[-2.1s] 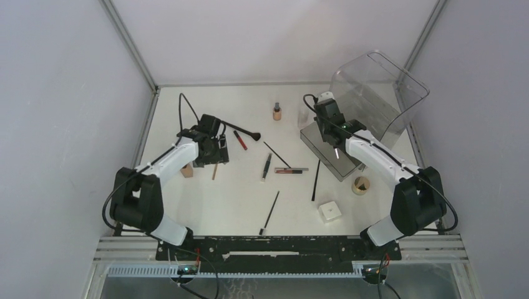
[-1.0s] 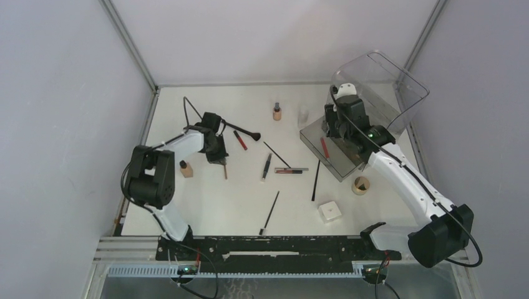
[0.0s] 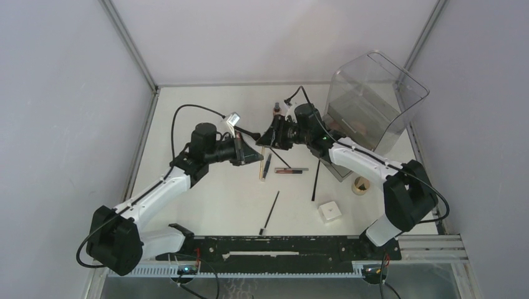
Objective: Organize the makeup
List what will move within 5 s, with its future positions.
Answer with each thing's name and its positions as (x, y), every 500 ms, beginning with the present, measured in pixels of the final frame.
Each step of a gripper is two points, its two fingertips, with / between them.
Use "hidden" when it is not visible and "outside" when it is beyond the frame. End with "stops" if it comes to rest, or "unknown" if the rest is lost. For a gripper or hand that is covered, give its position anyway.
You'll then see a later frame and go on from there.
thin tan makeup pencil: (262, 159) hidden hidden (340, 154) stops
black eyebrow comb brush: (269, 213) (269, 213) (269, 213) (269, 213) (269, 213) (264, 211) (265, 210) (265, 210) (265, 210) (267, 197) (268, 184)
robot's left gripper: (263, 157)/(263, 157) (248, 166)/(261, 168) (256, 184)/(272, 188) (266, 194)/(280, 199) (271, 204)/(276, 206) (270, 198)/(270, 198) (264, 177)/(269, 178) (267, 199)/(278, 202) (267, 205)/(271, 206) (266, 201)/(266, 201) (269, 172)/(269, 172)
robot's right gripper: (257, 143)/(263, 145) (291, 125)/(291, 125) (337, 127)/(338, 126) (331, 127)/(346, 125) (330, 124)/(346, 122) (333, 121)/(349, 120) (327, 121)/(343, 121) (324, 123)/(339, 122) (324, 125)/(339, 125) (325, 125)/(341, 125) (307, 129)/(320, 129)

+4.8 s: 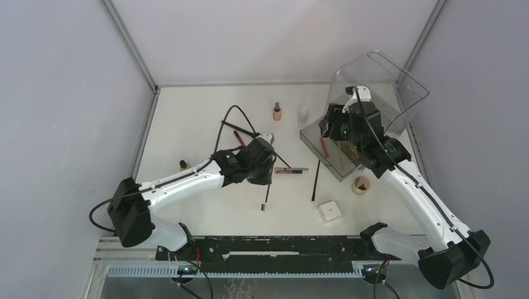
black eyebrow comb brush: (268, 188) (269, 177) (272, 170) (282, 160) hidden hidden (332, 153) (332, 153) (332, 153) hidden hidden
red lip gloss with black cap: (241, 140) hidden hidden hidden (241, 140) (241, 140) (241, 140) (244, 144) (248, 146) (256, 146) (268, 144)
robot's left gripper: (270, 180)/(270, 180) (270, 162)/(270, 162) (272, 160)/(272, 160) (263, 159)/(272, 158) (239, 159)/(248, 157) (229, 154)/(245, 148) (232, 138)/(243, 134) (234, 147)/(235, 147) (249, 145)/(250, 144) (259, 146)/(259, 145) (257, 147)/(263, 143)
robot's right gripper: (320, 124)/(334, 124) (281, 141)/(293, 142) (268, 147)/(272, 147) (291, 131)/(291, 131) (332, 118)/(332, 118) (326, 124)/(338, 121) (325, 127)/(338, 125) (323, 129)/(336, 127) (291, 136)/(305, 134) (258, 153)/(266, 152) (260, 153)/(260, 153)

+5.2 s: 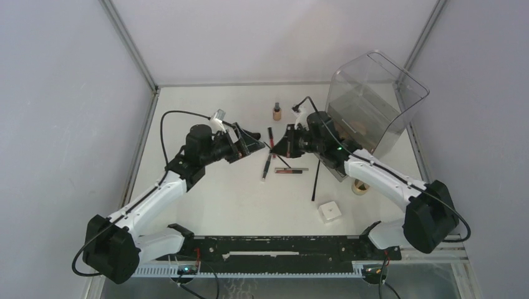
red lip gloss with black cap: (272, 143) hidden hidden hidden hidden hidden hidden hidden (333, 152) hidden hidden
large black powder brush: (241, 131) (241, 131) (241, 131) (241, 132) (245, 134) (261, 134) (277, 135) (292, 130) (321, 133) (325, 150) (324, 150)
robot's left gripper: (251, 151)/(264, 145) (232, 146)/(251, 137) (232, 137)/(248, 126) (236, 131)/(244, 125) (241, 137)/(243, 136) (271, 134)/(272, 133) (282, 135)/(283, 135) (276, 142)/(284, 136) (252, 146)/(263, 139) (253, 166)/(268, 163) (261, 170)/(269, 171)
robot's right gripper: (273, 150)/(273, 150) (334, 145)/(334, 145) (329, 147)/(341, 145) (316, 149)/(328, 146) (315, 149)/(327, 146) (287, 143)/(298, 141) (273, 149)/(282, 148) (286, 147)/(286, 147) (331, 145)/(331, 145) (330, 152)/(345, 148) (319, 146)/(334, 143)

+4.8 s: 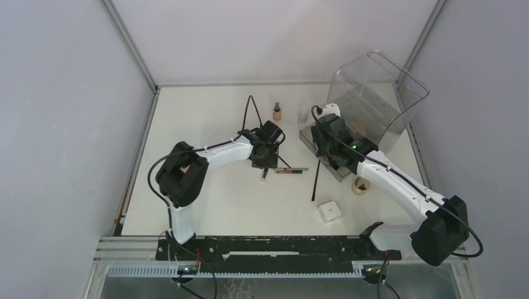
dark grey concealer pen: (266, 167) (266, 161) (280, 156) (285, 154) (295, 151) (307, 149) (319, 146) (324, 145) (324, 145) hidden hidden
thin black eyeliner brush: (278, 155) (278, 155) (278, 155) (278, 155) (278, 155) (278, 155) (278, 155) (272, 157) (264, 161) (262, 159) (276, 164)
silver makeup pencil: (291, 168) (291, 168) (291, 168) (291, 168) (291, 168) (291, 168) (291, 168) (280, 177) (262, 191) (256, 212) (259, 226)
coral lip gloss with black cap: (288, 172) (288, 172) (288, 172) (288, 172) (288, 172) (288, 172) (288, 172) (288, 181) (286, 195) (284, 224) (282, 241)
robot's left gripper: (263, 167)/(274, 168) (262, 169)/(265, 169) (283, 152)/(285, 153) (287, 155)/(289, 155) (267, 146)/(285, 149) (260, 149)/(281, 145) (264, 157)/(281, 151) (267, 156)/(277, 152) (266, 155)/(267, 155) (256, 147)/(256, 147) (247, 158)/(247, 158)
robot's right gripper: (320, 146)/(335, 142) (316, 145)/(331, 142) (291, 140)/(305, 142) (283, 141)/(286, 143) (319, 127)/(320, 127) (330, 134)/(344, 132) (326, 130)/(342, 129) (322, 133)/(338, 132) (320, 134)/(335, 133) (310, 136)/(324, 135) (289, 192)/(301, 185)

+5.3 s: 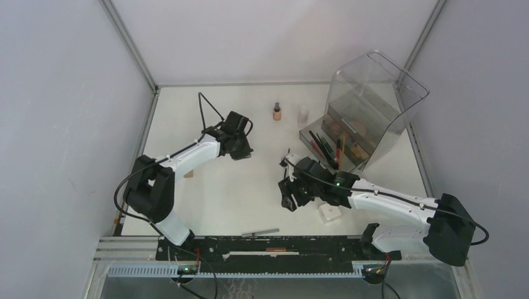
silver makeup pencil: (260, 233) (260, 233) (260, 233) (260, 233) (258, 226) (256, 216) (252, 203) (249, 193) (248, 185) (246, 179) (246, 179)
robot's left gripper: (249, 155)/(249, 155) (234, 154)/(247, 149) (220, 163)/(235, 157) (218, 166)/(233, 160) (218, 169)/(232, 162) (219, 169)/(233, 163) (226, 179)/(240, 174) (232, 181)/(246, 178) (231, 182)/(245, 180) stops
robot's right gripper: (282, 205)/(293, 196) (278, 235)/(286, 222) (282, 253)/(288, 239) (280, 250)/(282, 246) (284, 237)/(285, 235) (284, 232)/(286, 229) (289, 215)/(289, 215) (330, 149)/(330, 149) (322, 138)/(333, 135) (284, 153)/(292, 153) (281, 157)/(288, 159)

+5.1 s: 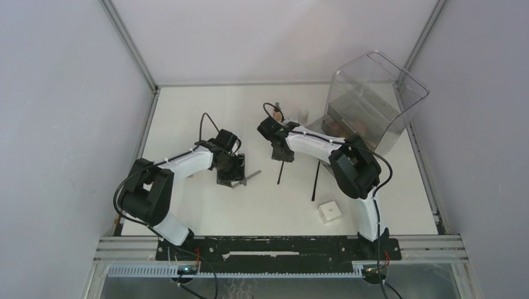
thin black eyeliner brush: (283, 166) (283, 164) (289, 151) hidden (316, 135) (321, 136) hidden hidden hidden hidden hidden
silver makeup pencil: (246, 179) (246, 179) (246, 179) (247, 180) (248, 182) (251, 186) (253, 189) (254, 187) (259, 178) hidden hidden
robot's left gripper: (232, 185)/(245, 184) (232, 185)/(245, 183) (231, 185)/(244, 184) (235, 184)/(248, 183) (244, 181)/(256, 179) (234, 175)/(246, 173) (207, 164)/(220, 159) (205, 164)/(218, 159) (204, 164)/(216, 159) (199, 164)/(212, 159) (199, 165)/(211, 159)
robot's right gripper: (281, 159)/(288, 160) (284, 162)/(284, 162) (290, 143)/(290, 143) (330, 129)/(333, 128) (298, 134)/(313, 135) (261, 169)/(276, 174) (256, 187)/(267, 191) (256, 187)/(256, 187) (263, 169)/(263, 169) (317, 125)/(317, 125) (321, 134)/(333, 128)

